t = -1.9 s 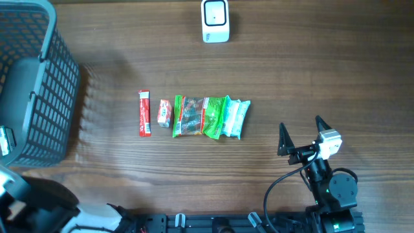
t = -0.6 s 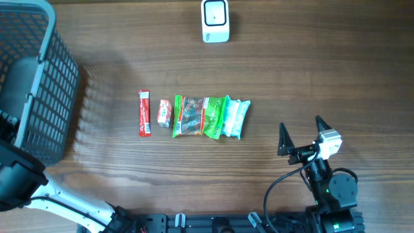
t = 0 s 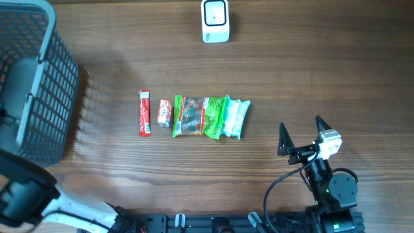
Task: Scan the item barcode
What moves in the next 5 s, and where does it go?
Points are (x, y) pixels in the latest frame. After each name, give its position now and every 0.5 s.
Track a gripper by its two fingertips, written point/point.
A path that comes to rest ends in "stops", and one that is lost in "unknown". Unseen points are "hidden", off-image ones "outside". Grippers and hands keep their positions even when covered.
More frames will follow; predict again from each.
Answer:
small green and white box: hidden (26, 77) (126, 108) (153, 125) stops
robot's left gripper: outside/(3, 111) (4, 57)/(11, 51) (128, 104)/(134, 101) (151, 126)/(158, 125) (142, 108)/(159, 104) (107, 99)/(137, 86) stops
robot's right gripper: (279, 126)/(313, 118) (279, 126)/(313, 118) (279, 126)/(313, 118) (279, 126)/(313, 118) (279, 126)/(313, 118) (279, 126)/(313, 118) (276, 128)/(307, 121) (285, 125)/(321, 118) (275, 89)/(308, 83) (259, 102)/(280, 104) (233, 107)/(250, 106)

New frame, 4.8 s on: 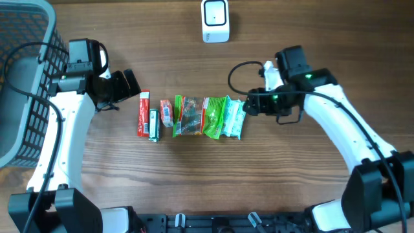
light blue packet: (234, 118) (233, 118) (233, 118) (236, 118) (235, 118) (246, 121) (249, 121) (249, 121) (248, 120) stops
robot's right gripper: (243, 108)/(261, 109) (232, 104)/(250, 98) (236, 110)/(251, 103) (254, 112)/(275, 104) (234, 106)/(257, 98) (256, 117)/(278, 111) (253, 129)/(272, 127) (258, 138)/(259, 138) (247, 135)/(262, 138) (253, 112)/(267, 118) (249, 115)/(263, 125)

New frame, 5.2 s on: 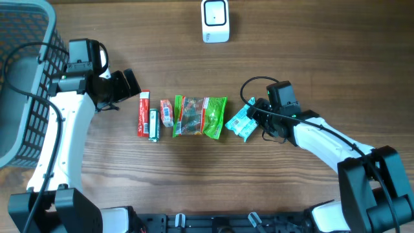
light blue packet: (244, 120) (246, 117) (254, 112) (261, 105) (258, 85) (255, 79) hidden hidden hidden (220, 5) (225, 6)
robot's right gripper: (249, 111)/(261, 121) (251, 114)/(252, 115) (262, 101)/(263, 101) (262, 99)/(264, 98) (256, 72)/(258, 71) (243, 60)/(244, 59) (210, 1)/outside outside outside outside outside

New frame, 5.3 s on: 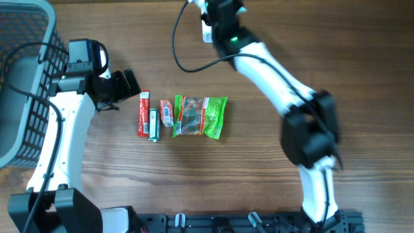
light blue packet: (230, 6) hidden (321, 105) (317, 104) stops
green snack bag: (199, 116) (199, 116) (199, 116) (199, 116) (199, 116) (199, 116) (199, 116) (205, 117) (215, 117) (224, 117) (223, 117)
robot's left gripper: (107, 99)/(137, 86) (107, 99)/(137, 86) (107, 99)/(137, 86) (107, 99)/(137, 86) (107, 99)/(137, 86) (107, 99)/(137, 86) (134, 92)/(142, 88) (177, 103)/(180, 102) (190, 105)/(190, 105) (208, 117)/(208, 117) (209, 117)/(209, 117)
robot's right gripper: outside (291, 69)/(293, 68) (308, 93)/(331, 92) (288, 86)/(306, 87) (219, 107)/(247, 106) (200, 116)/(229, 118) (204, 113)/(231, 116) (214, 116)/(221, 117) (246, 113)/(249, 113) (243, 120)/(247, 120) (249, 119)/(250, 119)

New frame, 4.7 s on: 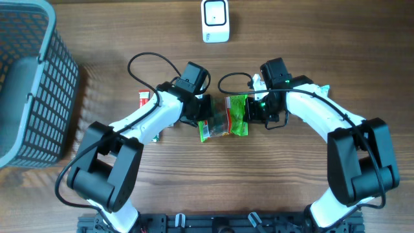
robot's left gripper: (208, 114)/(208, 114) (209, 117)/(209, 117) (209, 117)/(210, 117) (209, 117)/(210, 117) (209, 117)/(210, 117) (208, 116)/(211, 116) (208, 116)/(211, 116) (209, 116)/(211, 116) (194, 104)/(194, 104) (209, 128)/(209, 128) (203, 118)/(205, 118)
robot's right gripper: (244, 119)/(245, 119) (263, 122)/(263, 122) (243, 116)/(254, 115) (242, 114)/(247, 114) (267, 109)/(267, 109) (245, 112)/(254, 111) (244, 115)/(250, 115) (260, 110)/(260, 110) (245, 113)/(260, 112) (238, 119)/(257, 118) (235, 119)/(254, 118)

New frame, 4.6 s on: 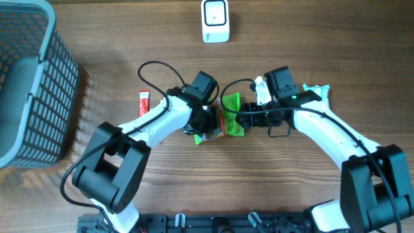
green snack bag: (218, 118) (218, 118) (218, 118) (216, 118) (215, 118) (215, 115) (214, 117) (214, 121) (214, 121) (212, 120) (226, 115)
robot's left gripper: (210, 129)/(210, 129) (196, 110)/(199, 109) (193, 118)/(195, 117) (194, 117)/(195, 117) (193, 117)/(195, 116) (194, 116)/(196, 115) (194, 111)/(197, 110) (193, 108)/(193, 108) (196, 113)/(196, 113) (196, 112)/(197, 112) (183, 95)/(183, 95)
robot's right gripper: (237, 119)/(256, 119) (234, 118)/(253, 117) (221, 122)/(239, 122) (214, 125)/(227, 126) (209, 119)/(224, 121) (210, 115)/(229, 112) (226, 122)/(232, 121) (221, 116)/(241, 117) (218, 117)/(235, 120) (210, 120)/(217, 121) (223, 120)/(223, 120)

